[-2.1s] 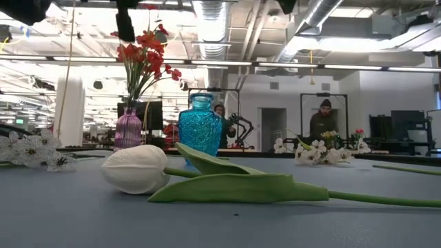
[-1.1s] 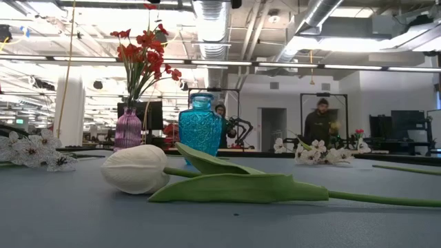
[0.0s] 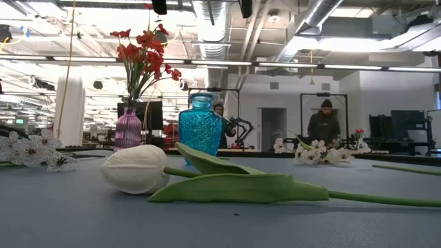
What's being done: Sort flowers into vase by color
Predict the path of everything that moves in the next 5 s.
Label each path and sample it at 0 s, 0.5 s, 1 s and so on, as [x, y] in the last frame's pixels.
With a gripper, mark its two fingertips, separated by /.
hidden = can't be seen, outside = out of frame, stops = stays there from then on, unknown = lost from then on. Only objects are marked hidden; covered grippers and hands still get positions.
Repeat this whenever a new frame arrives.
red tulip: [210, 7] [212, 9] [213, 10] hidden hidden [109, 14] [113, 27] [118, 42] [123, 50] [122, 50] [123, 56]
robot's left gripper: outside outside outside outside outside outside [115, 21]/[115, 21] [121, 36]/[121, 36] [128, 42]/[128, 42] [128, 38]/[128, 38] [130, 47]/[130, 47]

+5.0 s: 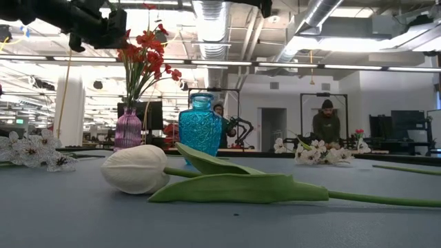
red tulip: [123, 56] [128, 67] [127, 74] stops
red tulip: [424, 172] [424, 172] [424, 172] [424, 172] [424, 172] [424, 172] [424, 172] [424, 172] [425, 172] [427, 160] [404, 97]
robot's left gripper: [130, 47]/[130, 47] [131, 69]/[131, 69] [133, 83]/[133, 83] [131, 90]/[136, 89] [123, 102]/[129, 98] [136, 69]/[134, 56] [137, 48]/[134, 36] [141, 44]/[139, 30] [141, 46]/[141, 32] [143, 46]/[144, 33] [145, 40]/[146, 26]
robot's right gripper: outside outside outside outside/[229, 4] [264, 9]/[260, 29] [348, 30]/[320, 48] outside/[422, 92] outside outside outside [435, 104]/[435, 104]

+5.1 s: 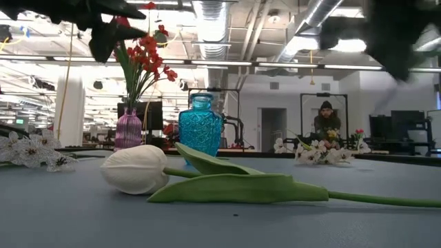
red tulip: [127, 72] [128, 72] [128, 72] [127, 72] [127, 72] [127, 72] [127, 72] [128, 72] [128, 73] [126, 73] [115, 75]
red tulip: [400, 84] hidden hidden [177, 17] [181, 33] [171, 48] [170, 55] [166, 57] [161, 60] [157, 62] [152, 64]
spray of small red flowers: [143, 64] [143, 64] [143, 64] [143, 64] [143, 64] [143, 64] [143, 64] [143, 64] [142, 63] [139, 63] [127, 63]
robot's left gripper: [146, 33]/[146, 19] outside outside outside outside [112, 27]/[105, 2] stops
robot's right gripper: [411, 83]/[411, 83] outside outside outside [183, 38]/[183, 38] [171, 45]/[171, 45] [170, 53]/[171, 53] [168, 55]/[168, 55] [162, 57]/[162, 57] [157, 65]/[157, 65] [147, 59]/[147, 60]

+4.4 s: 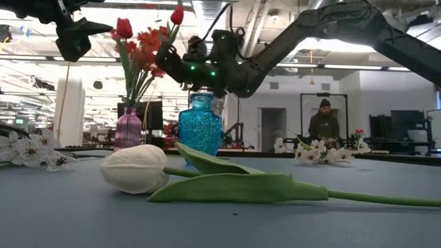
red tulip: [128, 73] [117, 74] [107, 76] [101, 77] [114, 75] [117, 74] [114, 74] [112, 74] [109, 74] stops
red tulip: [158, 61] [153, 64] [148, 66] stops
purple ribbed glass vase: [128, 132] [126, 132] [123, 132] [122, 132] [124, 133] [125, 133] [123, 133] [119, 133] [116, 134] stops
spray of small red flowers: [142, 63] [130, 63] [117, 63] [110, 63] [122, 62] stops
robot's right gripper: [158, 64]/[158, 64] [148, 58]/[148, 58] [146, 69]/[146, 69] [144, 73]/[144, 73] [146, 70]/[146, 70] [147, 67]/[147, 67] [146, 77]/[146, 77] [145, 77]/[145, 77] [145, 65]/[145, 65] [143, 65]/[146, 68] [143, 76]/[149, 81]

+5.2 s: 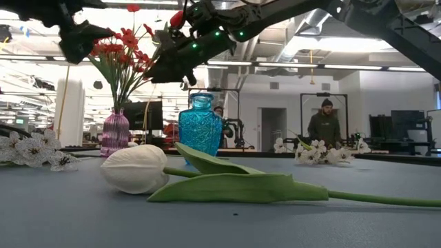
red tulip: [147, 66] [149, 65] [149, 65] [149, 65] [149, 65] [148, 65] [144, 67] [139, 68] [134, 70] [130, 73] [127, 76]
robot's left gripper: [113, 34]/[107, 11] outside [171, 3]/[175, 0] [170, 19]/[172, 16] [179, 29]/[182, 26] [177, 26]/[178, 25] [169, 24]/[169, 24] [159, 27]/[159, 27] [150, 30]/[151, 30] [142, 35]/[142, 35] [137, 38]/[137, 37]
robot's right gripper: [145, 75]/[151, 81] [155, 74]/[160, 79] [154, 73]/[160, 78] [154, 73]/[159, 78] [154, 73]/[158, 78] [153, 72]/[157, 77] [162, 81]/[166, 86] [164, 80]/[167, 85] [160, 73]/[162, 78] stops

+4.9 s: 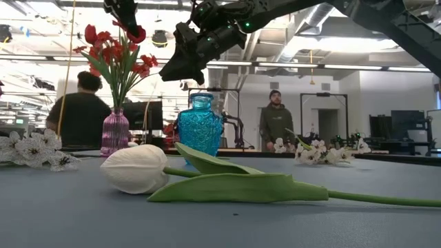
robot's left gripper: [136, 38]/[137, 38] [138, 37]/[139, 37] [139, 24]/[140, 21] outside outside [122, 21]/outside [134, 26]/[130, 4] [152, 22]/[151, 4] [158, 18]/outside [158, 16]/outside [154, 16]/outside
robot's right gripper: [160, 73]/[162, 79] [160, 73]/[162, 79] [160, 74]/[162, 79] [174, 79]/[176, 84] [198, 108]/[200, 111] [222, 137]/[223, 139] [272, 130]/[272, 134] [287, 101]/[285, 105] [317, 134]/[311, 135] [326, 156]/[312, 156] [332, 163]/[325, 164]

